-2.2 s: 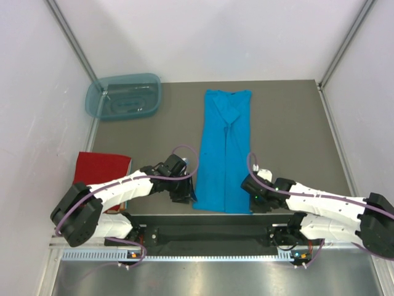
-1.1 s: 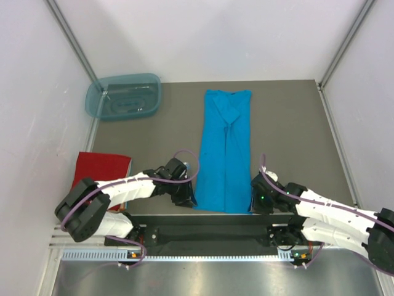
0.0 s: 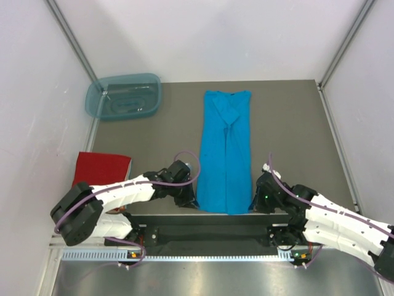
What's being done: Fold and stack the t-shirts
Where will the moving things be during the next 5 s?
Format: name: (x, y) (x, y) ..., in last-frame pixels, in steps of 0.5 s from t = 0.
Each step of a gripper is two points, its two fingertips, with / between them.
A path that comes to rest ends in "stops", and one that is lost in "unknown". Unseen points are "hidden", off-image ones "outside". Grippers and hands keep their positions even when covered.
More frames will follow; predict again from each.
blue t-shirt: (225, 154) (226, 145) (226, 136) (225, 129) stops
robot's left gripper: (199, 207)/(199, 207) (203, 190)/(203, 190) (206, 145)/(206, 145) (203, 130)/(203, 130) (204, 128)/(204, 128) (203, 127)/(203, 127) (204, 123)/(204, 123) (202, 122)/(202, 122) (203, 122)/(203, 121) (186, 135)/(191, 132) (192, 154)/(197, 151)
robot's right gripper: (250, 208)/(250, 208) (248, 193)/(248, 193) (247, 154)/(247, 154) (247, 135)/(247, 135) (248, 132)/(248, 132) (248, 128)/(248, 128) (249, 129)/(249, 129) (249, 124)/(249, 124) (248, 123)/(249, 124) (252, 138)/(258, 141) (249, 155)/(255, 158)

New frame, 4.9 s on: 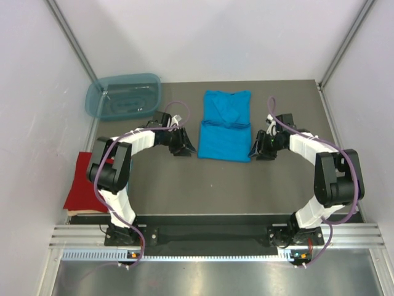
blue t-shirt: (226, 126) (226, 126) (226, 127) (227, 134) (228, 142) (228, 146) stops
robot's left gripper: (191, 154)/(196, 152) (196, 157)/(201, 154) (199, 157)/(199, 157) (196, 166)/(196, 166) (191, 181)/(195, 180) (205, 152)/(208, 152) (208, 146)/(210, 145) (207, 142)/(209, 141) (205, 140)/(208, 139) (196, 133)/(201, 132) (197, 141)/(202, 140)
robot's right gripper: (249, 156)/(256, 158) (247, 158)/(252, 160) (249, 161)/(249, 161) (253, 172)/(253, 172) (256, 183)/(260, 184) (257, 155)/(257, 155) (243, 149)/(243, 149) (242, 142)/(242, 142) (245, 139)/(245, 139) (250, 130)/(255, 130) (250, 140)/(253, 140)

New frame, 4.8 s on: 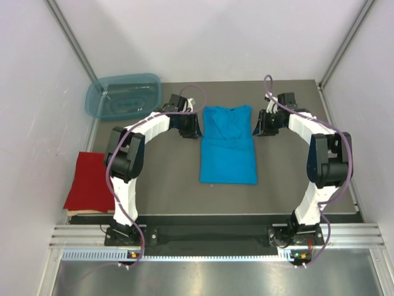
robot's left gripper: (197, 138)/(202, 137) (197, 142)/(202, 141) (203, 142)/(203, 142) (202, 140)/(204, 139) (188, 156)/(194, 155) (192, 187)/(198, 185) (197, 185)/(204, 182) (198, 183)/(205, 179) (202, 181)/(204, 180) (202, 184)/(202, 184) (203, 191)/(203, 191)
robot's right gripper: (253, 135)/(257, 135) (249, 143)/(252, 143) (252, 143)/(252, 143) (252, 141)/(257, 142) (262, 168)/(271, 176) (256, 180)/(262, 189) (256, 179)/(260, 185) (255, 177)/(259, 183) (258, 182)/(258, 182) (260, 183)/(260, 183) (262, 188)/(262, 188)

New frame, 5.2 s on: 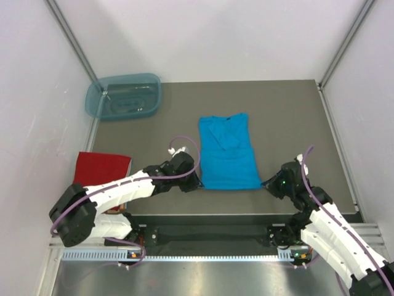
blue t-shirt: (228, 154) (227, 146) (227, 138) (225, 131) (224, 128) stops
robot's left gripper: (203, 186)/(203, 186) (200, 163)/(200, 163) (200, 127)/(200, 127) (200, 113)/(200, 113) (202, 109)/(202, 109) (191, 104)/(196, 101) (206, 117)/(210, 113) (205, 117)/(209, 114) (203, 118)/(208, 114) (193, 129)/(200, 126) (197, 142)/(204, 140)
robot's right gripper: (263, 184)/(263, 184) (261, 163)/(261, 163) (256, 126)/(256, 126) (251, 113)/(251, 113) (247, 107)/(247, 107) (243, 112)/(253, 116) (241, 127)/(251, 129) (243, 141)/(245, 141) (242, 142)/(248, 144) (242, 145)/(248, 147) (241, 146)/(248, 147)

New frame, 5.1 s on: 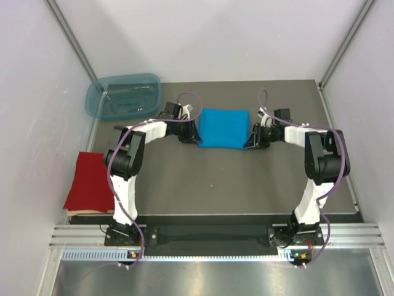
blue t-shirt: (223, 128) (222, 138) (221, 148) stops
robot's left gripper: (199, 143)/(202, 142) (197, 155)/(197, 155) (187, 165)/(195, 161) (203, 154)/(211, 151) (202, 162)/(210, 160) (204, 149)/(213, 146) (199, 139)/(208, 136) (199, 135)/(207, 132) (199, 135)/(207, 132) (200, 133)/(208, 129) (194, 133)/(203, 129)
robot's right gripper: (244, 147)/(246, 147) (248, 162)/(248, 162) (249, 166)/(258, 169) (245, 134)/(253, 136) (244, 131)/(244, 131) (246, 130)/(253, 132) (245, 151)/(249, 152) (249, 155)/(251, 156) (239, 154)/(246, 156) (245, 162)/(246, 162) (240, 152)/(250, 154)

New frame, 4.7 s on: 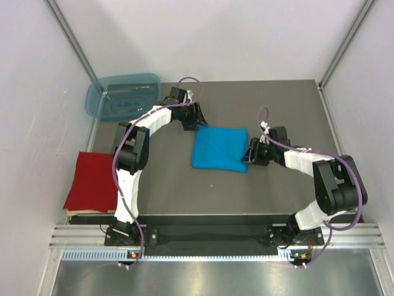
robot's left gripper: (199, 129)/(207, 125) (191, 136)/(200, 132) (187, 137)/(197, 134) (188, 139)/(196, 135) (186, 141)/(194, 136) (161, 137)/(167, 129) (163, 140)/(169, 131) (163, 146)/(169, 137) (164, 154)/(170, 144) stops
robot's right gripper: (242, 160)/(249, 162) (238, 141)/(248, 143) (241, 137)/(242, 138) (236, 130)/(237, 130) (239, 123)/(248, 124) (207, 141)/(216, 136) (195, 168)/(204, 159) (196, 162)/(203, 153) (202, 155)/(203, 154) (198, 155)/(204, 149) (197, 156)/(199, 154)

